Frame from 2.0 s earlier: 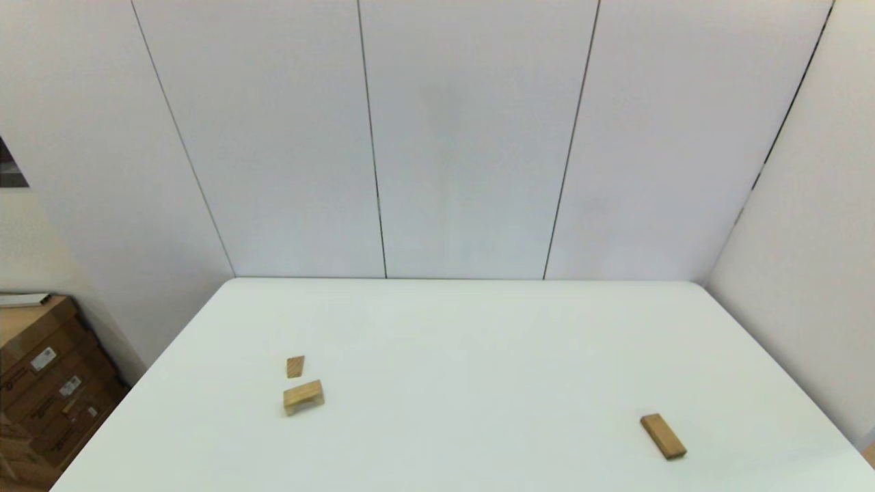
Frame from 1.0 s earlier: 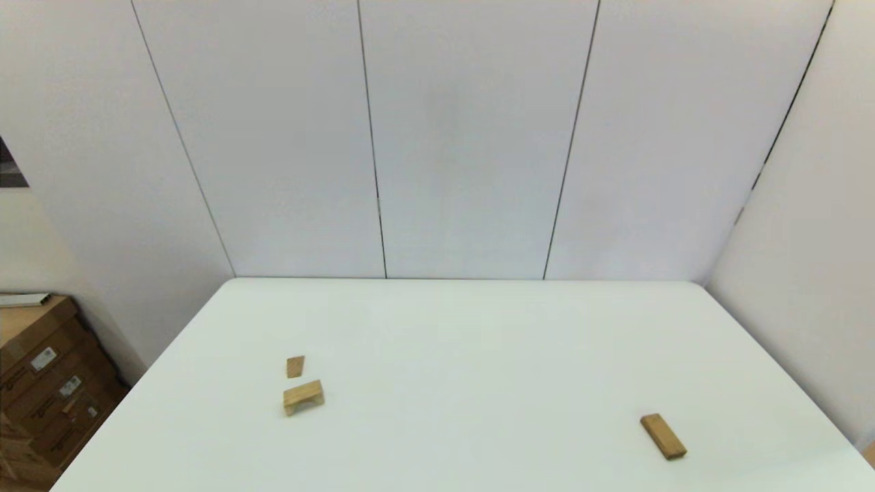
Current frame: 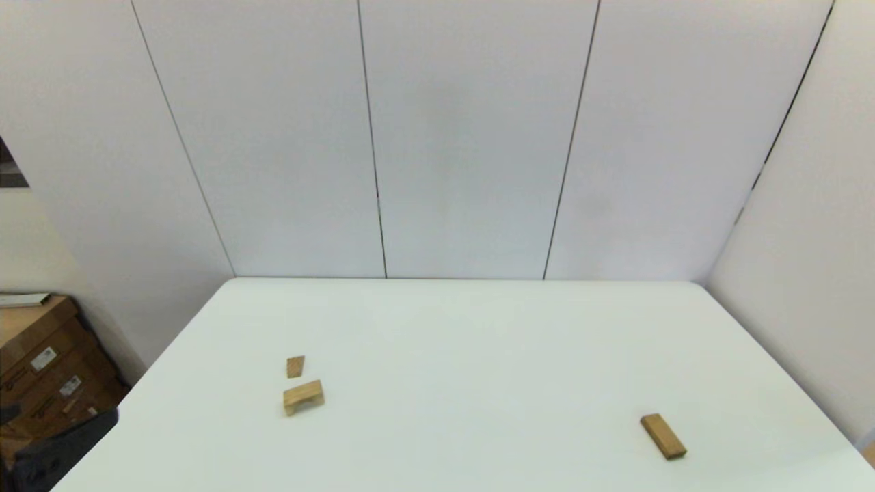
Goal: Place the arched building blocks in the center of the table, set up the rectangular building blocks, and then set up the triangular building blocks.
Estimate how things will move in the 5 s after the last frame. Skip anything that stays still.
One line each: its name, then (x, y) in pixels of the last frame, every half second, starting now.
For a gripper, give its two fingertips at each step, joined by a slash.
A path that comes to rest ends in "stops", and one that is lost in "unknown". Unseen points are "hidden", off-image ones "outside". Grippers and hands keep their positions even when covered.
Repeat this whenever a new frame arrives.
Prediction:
arched wooden block: (304, 398) (304, 398) (304, 398) (304, 398) (304, 398) (304, 398) (305, 400) (319, 399) (357, 388) (398, 387) (438, 424)
robot's left gripper: (17, 410)/(114, 406) (196, 363)/(262, 369) (252, 354)/(283, 394) (270, 357)/(290, 399) (291, 377)/(308, 421) (295, 382)/(312, 426) (297, 389)/(311, 424) (301, 401)/(305, 412) (320, 376)/(323, 387) (397, 377)/(399, 390) (436, 416)/(437, 432)

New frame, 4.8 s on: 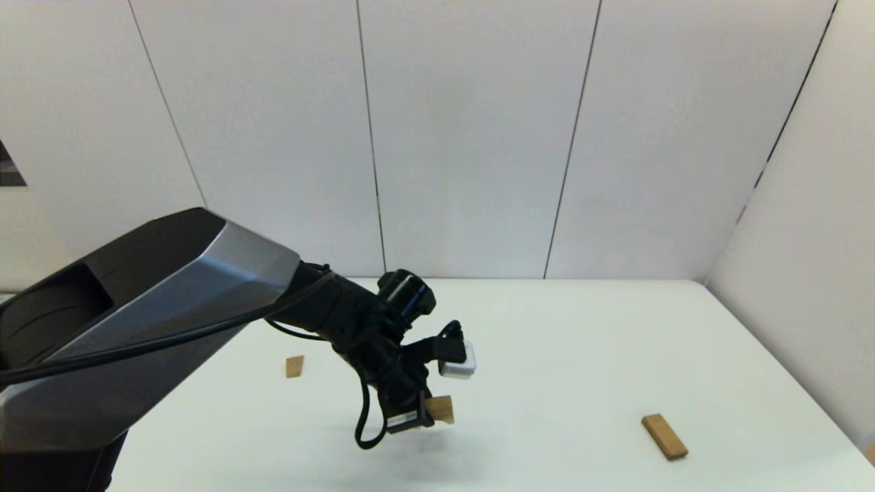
arched wooden block: (432, 413) (446, 440) (455, 452) stops
robot's left gripper: (428, 402)/(429, 418) (442, 427)/(443, 444) (453, 441)/(454, 457) (456, 443)/(457, 459) (454, 440)/(456, 467) (461, 412)/(465, 464) (424, 313)/(440, 373) (244, 274)/(280, 353) outside outside outside

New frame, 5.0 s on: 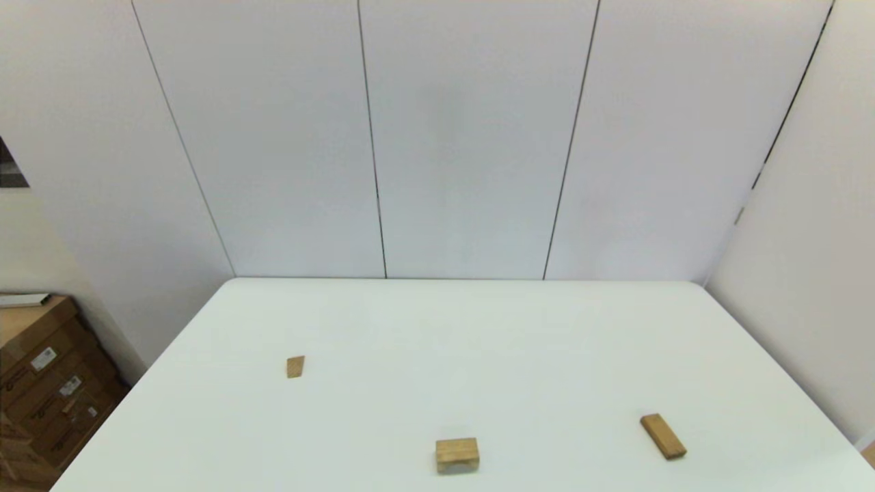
robot's right gripper: outside outside outside outside (674, 444)/(739, 436) (638, 430)/(695, 424) (639, 436)/(697, 428) (638, 440)/(695, 431) (638, 441)/(695, 432) (637, 443)/(694, 434) (656, 441)/(675, 438)

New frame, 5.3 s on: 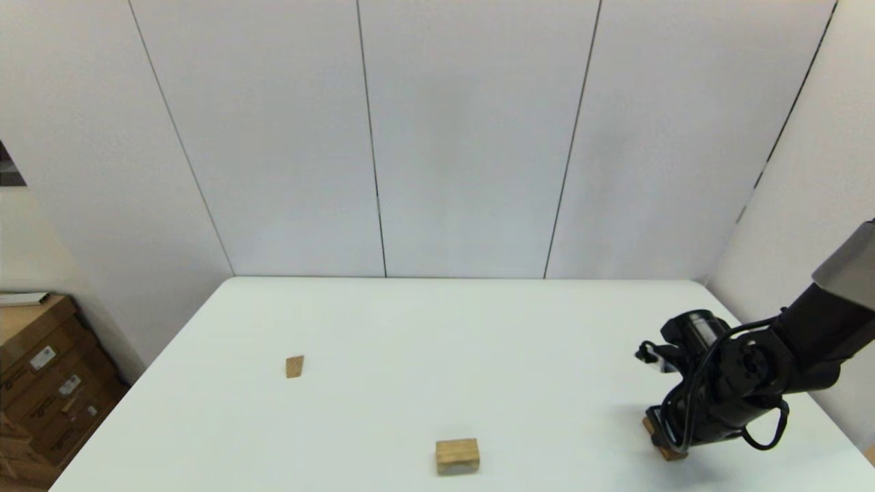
rectangular wooden block: (664, 437) (604, 417) (544, 396) (507, 423) (483, 441) (463, 451) stops
robot's right gripper: (660, 440)/(672, 438) (631, 398)/(643, 395) (547, 401)/(556, 391) (507, 427)/(511, 412) (481, 439)/(483, 423) (467, 463)/(468, 447) (458, 460)/(459, 444) (461, 453)/(460, 438) stops

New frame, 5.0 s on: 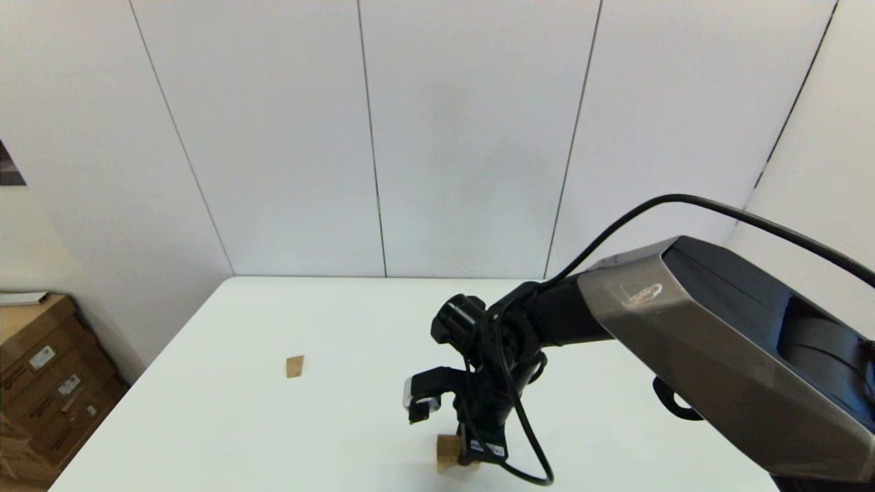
robot's right gripper: (463, 453)/(462, 438) (462, 450)/(462, 435) (462, 451)/(462, 436) (461, 464)/(460, 428) (458, 447)/(458, 393) (524, 315)/(542, 266) (854, 243)/outside outside outside outside outside

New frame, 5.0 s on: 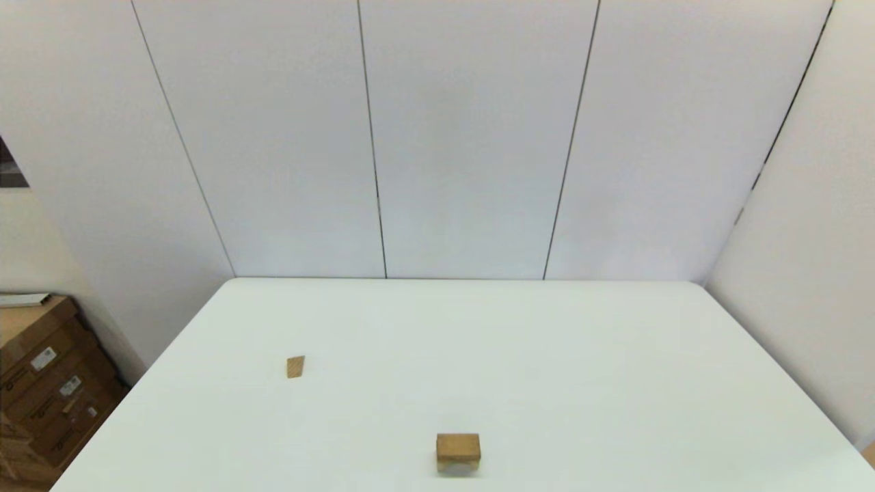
triangular wooden block: (295, 366) (295, 366) (295, 366) hidden hidden (295, 366) (295, 366) (295, 366) hidden hidden (406, 340)
robot's left gripper: outside (37, 432)/(133, 421) (193, 390)/(259, 372) (250, 383)/(306, 372) (261, 376)/(314, 367) (262, 371)/(313, 363) (264, 368)/(314, 361) (281, 366)/(298, 364) (284, 349)/(294, 348) (338, 303)/(348, 306) (394, 331)/(403, 341)

